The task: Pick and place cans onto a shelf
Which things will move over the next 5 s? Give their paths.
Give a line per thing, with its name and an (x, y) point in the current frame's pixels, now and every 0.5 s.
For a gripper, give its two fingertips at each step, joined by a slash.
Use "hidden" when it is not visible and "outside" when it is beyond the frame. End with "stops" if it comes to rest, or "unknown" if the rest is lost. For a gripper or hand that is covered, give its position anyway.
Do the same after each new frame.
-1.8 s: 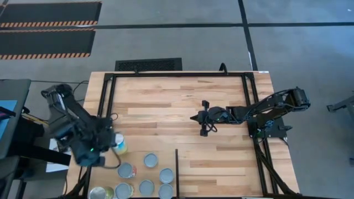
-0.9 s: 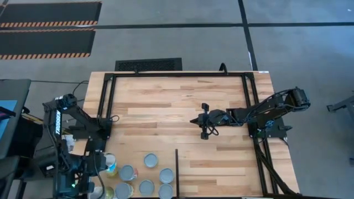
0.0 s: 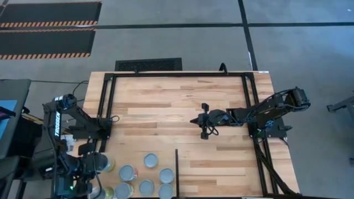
green can with shiny lid: (101, 194) (101, 194) (101, 194) (101, 194) (101, 193) (102, 187) (103, 182) stops
robot's left gripper: (100, 170)/(100, 173) (105, 166)/(105, 169) (116, 154)/(116, 154) (105, 185)/(105, 185) (101, 198)/(101, 198) (103, 189)/(103, 189) (103, 184)/(103, 184) (101, 188)/(101, 188) (116, 162)/(116, 162) (150, 145)/(150, 145) (155, 150)/(155, 150)

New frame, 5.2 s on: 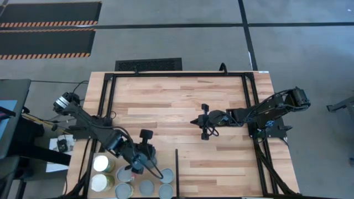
small can with gray lid: (150, 161) (150, 162) (150, 163) (150, 163) (150, 163) (150, 163) (150, 163) (149, 167) stops
robot's left gripper: (155, 153)/(155, 153) (154, 154)/(154, 154) (120, 145)/(120, 145) (112, 154)/(112, 154) (139, 143)/(139, 143) (153, 143)/(153, 143) (153, 152)/(153, 152) (148, 158)/(148, 158) (152, 154)/(152, 154) (153, 128)/(153, 128) (142, 121)/(142, 121)
robot's right gripper: (191, 123)/(191, 122) (191, 123)/(191, 122) (191, 123)/(191, 122) (191, 123)/(191, 122) (191, 123)/(191, 122) (191, 123)/(191, 122) (191, 123)/(191, 122) (191, 123)/(191, 122) (191, 124)/(191, 124) (195, 118)/(195, 118) (207, 115)/(207, 115)

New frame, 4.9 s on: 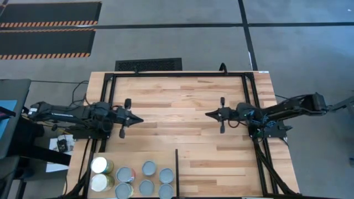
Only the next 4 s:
robot's left gripper: (144, 121)/(144, 121) (133, 117)/(133, 117) (138, 117)/(138, 117) (137, 107)/(137, 107) stops
robot's right gripper: (205, 115)/(205, 114) (212, 114)/(212, 114) (218, 108)/(218, 107) (223, 98)/(224, 98) stops

